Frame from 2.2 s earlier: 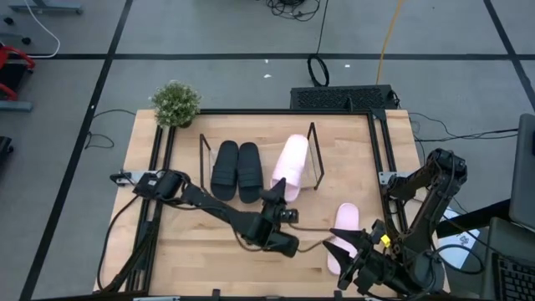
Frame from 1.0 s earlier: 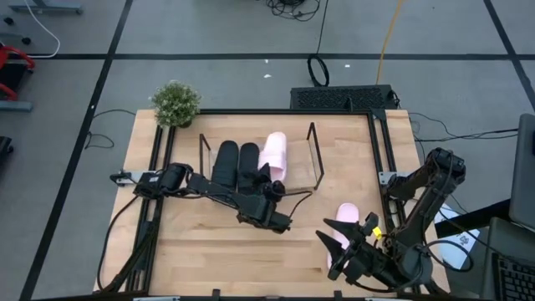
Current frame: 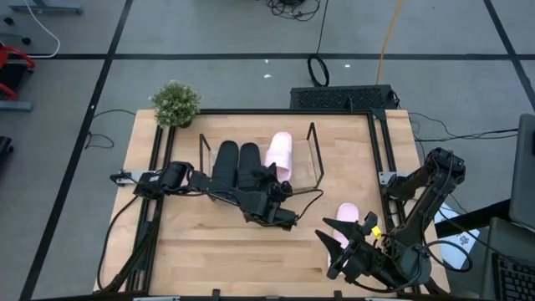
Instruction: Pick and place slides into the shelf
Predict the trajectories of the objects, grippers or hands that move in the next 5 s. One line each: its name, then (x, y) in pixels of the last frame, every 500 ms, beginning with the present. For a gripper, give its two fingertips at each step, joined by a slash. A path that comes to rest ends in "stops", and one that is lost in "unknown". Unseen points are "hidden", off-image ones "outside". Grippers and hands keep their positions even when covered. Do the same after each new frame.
robot's left gripper: (276, 164)/(276, 164) (275, 164)/(275, 164) (273, 164)/(273, 164) (274, 162)/(274, 162) (272, 162)/(272, 162) (268, 163)/(268, 163) (272, 168)/(272, 168) (275, 170)/(275, 170) (274, 169)/(274, 169) (274, 173)/(274, 173) (273, 175)/(273, 175)
robot's right gripper: (316, 229)/(323, 219) (316, 229)/(323, 219) (316, 229)/(323, 219) (317, 231)/(324, 221) (322, 239)/(328, 228) stops

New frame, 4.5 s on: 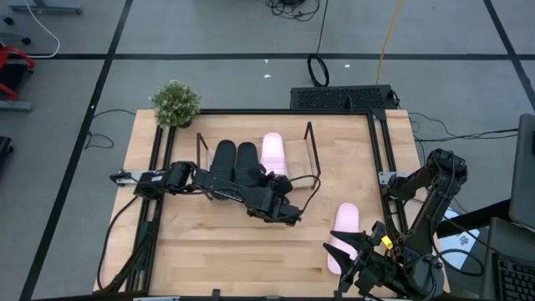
robot's left gripper: (274, 173)/(274, 173) (273, 175)/(273, 175) (272, 175)/(274, 177) (271, 175)/(275, 180) (272, 175)/(278, 183) (273, 179)/(280, 191) (270, 201)/(276, 216) (255, 229)/(261, 247) (253, 234)/(258, 251) stops
robot's right gripper: (324, 243)/(330, 232) (324, 243)/(330, 232) (324, 243)/(330, 232) (324, 243)/(330, 232) (324, 243)/(330, 232) (324, 243)/(330, 232) (328, 251)/(334, 241) (344, 283)/(348, 272) outside/(335, 299) outside/(330, 296) outside/(368, 298)

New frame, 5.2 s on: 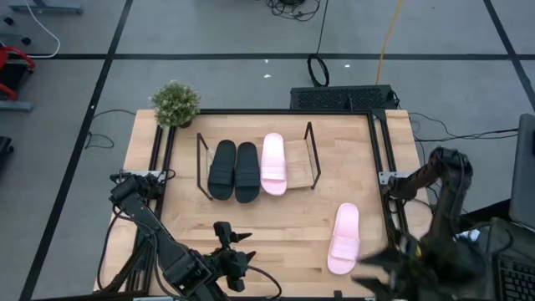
robot's left gripper: (253, 234)/(257, 252) (241, 222)/(245, 238) (239, 219)/(243, 235) (238, 219)/(243, 235) (238, 219)/(244, 235) (240, 216)/(246, 232) (240, 216)/(246, 231) (241, 213)/(247, 228) stops
robot's right gripper: (352, 279)/(357, 263) (312, 184)/(320, 172) (301, 176)/(307, 168) (307, 194)/(312, 187) (314, 221)/(319, 214) (308, 232)/(314, 225) (313, 255)/(318, 247) (321, 271)/(325, 262) (316, 265)/(320, 257) (324, 223)/(330, 212) (343, 201)/(348, 190)

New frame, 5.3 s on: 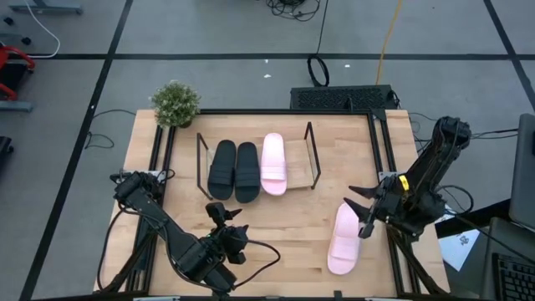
robot's right gripper: (344, 198)/(349, 188) (363, 218)/(362, 202) (333, 199)/(330, 184) (318, 200)/(318, 189) (342, 213)/(344, 205) (347, 223)/(350, 218) (348, 227)/(350, 221) (345, 238)/(346, 231) (345, 242)/(346, 236) (344, 243)/(345, 237) (347, 249)/(346, 245)

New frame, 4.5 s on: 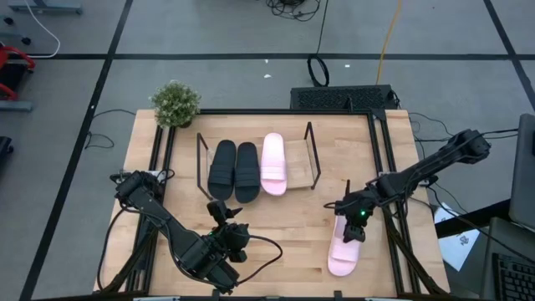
pink slide: (344, 242) (344, 242) (334, 240) (323, 239) (315, 240) (308, 241) (303, 240) (299, 238) (294, 236) (289, 234) (287, 237)
robot's left gripper: (243, 209)/(249, 224) (243, 208)/(249, 223) (245, 209)/(250, 225) (256, 225)/(259, 242) (276, 239)/(276, 254) (291, 238)/(289, 251) (291, 249)/(287, 262) (292, 249)/(288, 262) (296, 241)/(292, 254) (294, 237)/(291, 246) (287, 242)/(286, 242)
robot's right gripper: (344, 243)/(345, 237) (347, 249)/(346, 245) (341, 249)/(341, 249) (327, 241)/(327, 241) (324, 236)/(324, 236) (312, 243)/(312, 243) (307, 248)/(307, 248) (302, 240)/(302, 240) (299, 237)/(299, 237) (295, 241)/(295, 241) (295, 242)/(294, 241)

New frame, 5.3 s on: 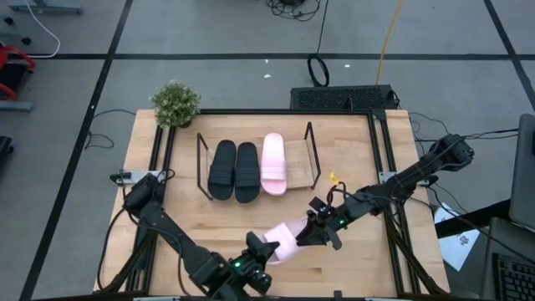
pink slide: (288, 241) (290, 212) (292, 183) (293, 159) (291, 154) (291, 150) (296, 152) (298, 153) (296, 152) (294, 148) (291, 145)
robot's left gripper: (279, 245)/(279, 245) (265, 242)/(265, 242) (269, 210)/(269, 210) (278, 165)/(278, 165) (282, 151)/(282, 151) (283, 155)/(283, 155) (286, 158)/(286, 158) (289, 161)/(289, 161) (288, 158)/(288, 158) (287, 153)/(287, 153) (285, 153)/(285, 153)
robot's right gripper: (298, 246)/(296, 243) (298, 246)/(295, 242) (333, 269)/(326, 263) (360, 289)/(352, 281) (373, 294)/(365, 285) (379, 299)/(371, 290) (378, 299)/(371, 290) (374, 295)/(367, 286) stops

